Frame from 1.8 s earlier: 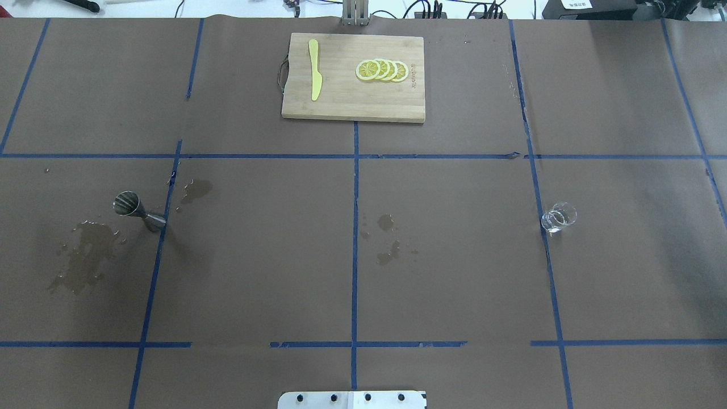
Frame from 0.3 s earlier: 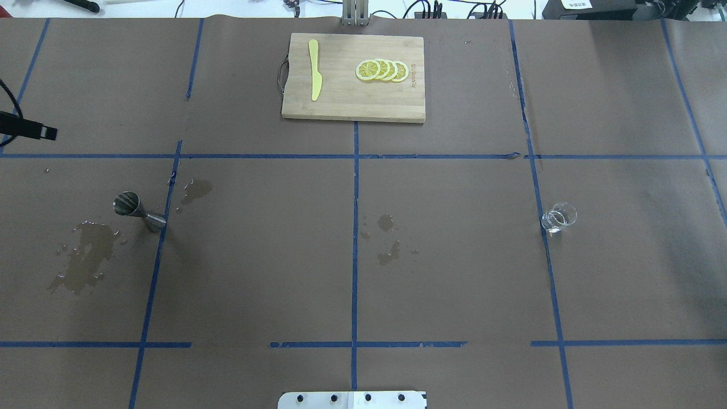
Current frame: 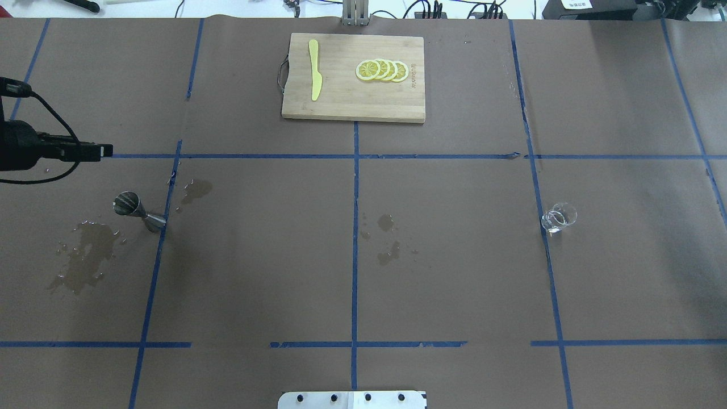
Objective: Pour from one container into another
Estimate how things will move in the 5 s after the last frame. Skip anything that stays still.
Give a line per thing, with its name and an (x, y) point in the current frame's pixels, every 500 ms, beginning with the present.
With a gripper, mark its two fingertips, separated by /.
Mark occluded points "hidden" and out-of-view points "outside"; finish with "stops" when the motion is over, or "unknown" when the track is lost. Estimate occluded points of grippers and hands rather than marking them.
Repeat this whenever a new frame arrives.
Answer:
robot's left gripper: (73, 144)/(110, 152) (77, 150)/(121, 160) (83, 190)/(130, 195) (93, 217)/(139, 218) (116, 226)/(159, 226) (133, 228)/(172, 228) (120, 215)/(158, 214) (119, 210)/(158, 209) (123, 208)/(160, 206) (126, 206)/(158, 205) (132, 206)/(157, 205)

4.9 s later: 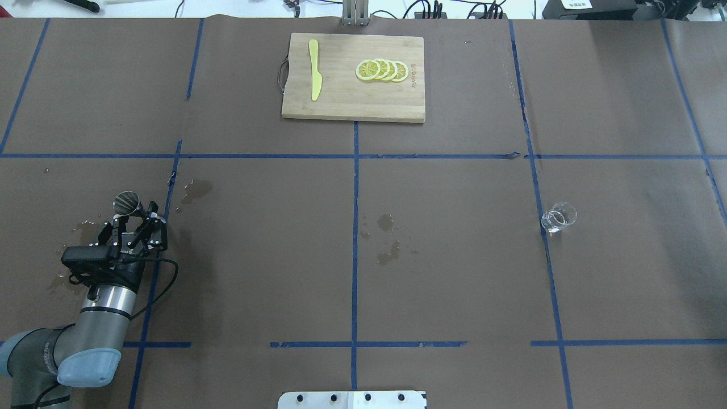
steel double-cone jigger: (139, 211) (138, 211) (138, 211) (137, 211) (136, 210) (137, 207) (147, 202) (167, 199) (175, 199) (179, 198) (182, 198)
robot's left gripper: (131, 206)/(157, 205) (136, 205)/(154, 205) (136, 204)/(153, 204) (139, 204)/(154, 203) (141, 204)/(150, 204) (139, 201)/(149, 201) (153, 196)/(163, 197) (174, 195)/(184, 197) (180, 195)/(190, 197) (181, 194)/(192, 196) (188, 192)/(199, 194)
robot's right gripper: outside outside outside outside outside outside (697, 141)/outside (640, 156)/(676, 146) (610, 187)/(648, 179) (581, 209)/(623, 200) (559, 232)/(604, 225)

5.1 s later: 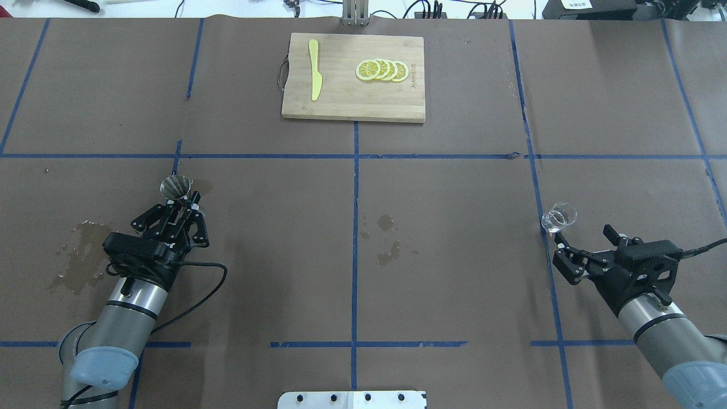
small clear glass measuring cup: (559, 217) (559, 217) (559, 217) (559, 217) (559, 217) (559, 217) (559, 217) (559, 217) (555, 215) (545, 209) (535, 203)
robot's right gripper: (557, 234)/(602, 227) (545, 232)/(589, 228) (538, 232)/(580, 229) (541, 227)/(581, 226) (539, 223)/(579, 222) (539, 222)/(577, 221) (539, 220)/(577, 220) (540, 219)/(574, 218) (542, 216)/(572, 216) (546, 210)/(569, 209) (514, 200)/(537, 198)

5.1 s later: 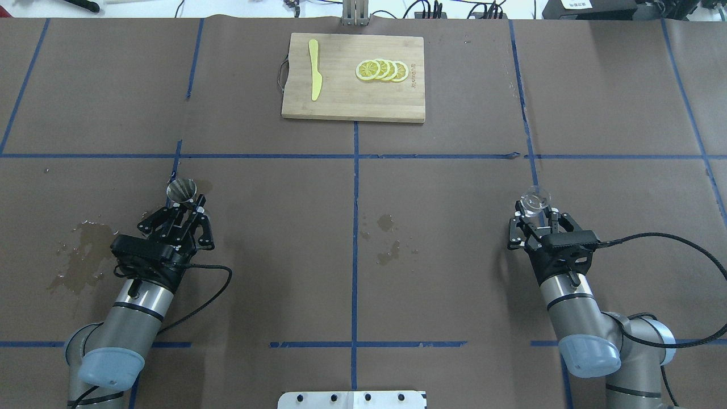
steel double-cone jigger: (189, 199) (230, 198) (272, 197) (295, 196) (295, 197) (307, 207) (320, 208) (335, 208) (335, 210) (339, 212) (343, 214)
small clear glass measuring cup: (534, 202) (496, 201) (458, 200) (436, 198) (431, 196) (419, 195) (400, 193) (385, 191) (379, 191) (370, 188) (365, 180)
robot's left gripper: (208, 196)/(218, 199) (262, 201)/(271, 204) (288, 199)/(297, 203) (301, 196)/(310, 200) (298, 197)/(307, 201) (306, 205)/(315, 211) (322, 206)/(331, 212) (338, 206)/(347, 212) (338, 208)/(347, 213) (342, 210)/(351, 215) (348, 214)/(357, 219)
robot's right gripper: (508, 199)/(531, 196) (456, 195)/(479, 190) (425, 200)/(448, 193) (422, 200)/(445, 194) (416, 199)/(440, 192) (403, 199)/(428, 191) (383, 198)/(409, 189) (366, 197)/(392, 185) (366, 198)/(392, 184) (359, 195)/(384, 180) (358, 187)/(383, 171)

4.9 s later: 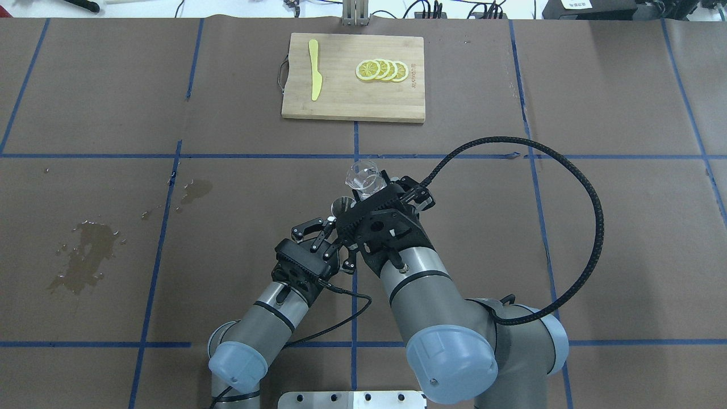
robot's right gripper: (358, 188)/(382, 173) (356, 181)/(380, 164) (359, 182)/(380, 164) (362, 184)/(381, 164) (364, 184)/(381, 163) (367, 185)/(381, 163) (365, 184)/(378, 160) (367, 180)/(377, 156) (369, 180)/(377, 156) (368, 179)/(375, 154) (366, 178)/(372, 153)

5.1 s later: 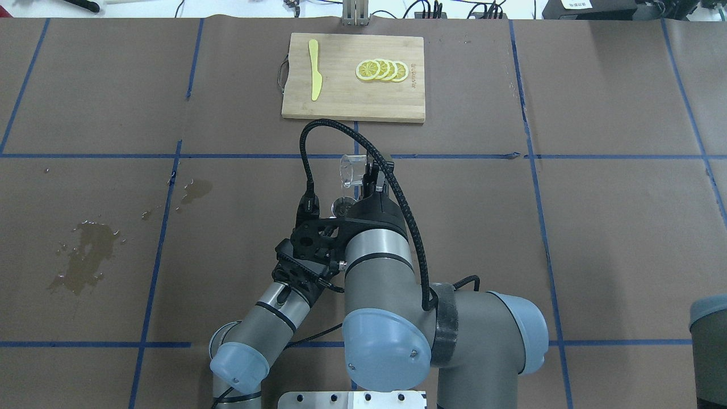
steel double-cone jigger: (344, 215) (344, 215) (344, 215) (338, 210) (315, 200) (242, 187) (181, 179) (157, 188) (141, 193) (123, 193) (118, 198)
small clear glass measuring cup: (359, 173) (358, 172) (357, 171) (366, 168) (393, 164) (443, 165) (459, 168) stops
robot's left gripper: (349, 213)/(358, 218) (349, 213)/(358, 218) (349, 213)/(358, 218) (350, 210)/(359, 215) (312, 195)/(322, 199) (249, 178)/(259, 181) (188, 171)/(197, 175) (161, 181)/(170, 185) (152, 191)/(160, 195) (131, 186)/(140, 189) (128, 193)/(137, 196)
robot's right gripper: (366, 178)/(372, 153) (368, 176)/(371, 150) (367, 175)/(369, 149) (364, 174)/(376, 150) (397, 173)/(420, 156) (437, 174)/(463, 160) (450, 176)/(476, 163) stops

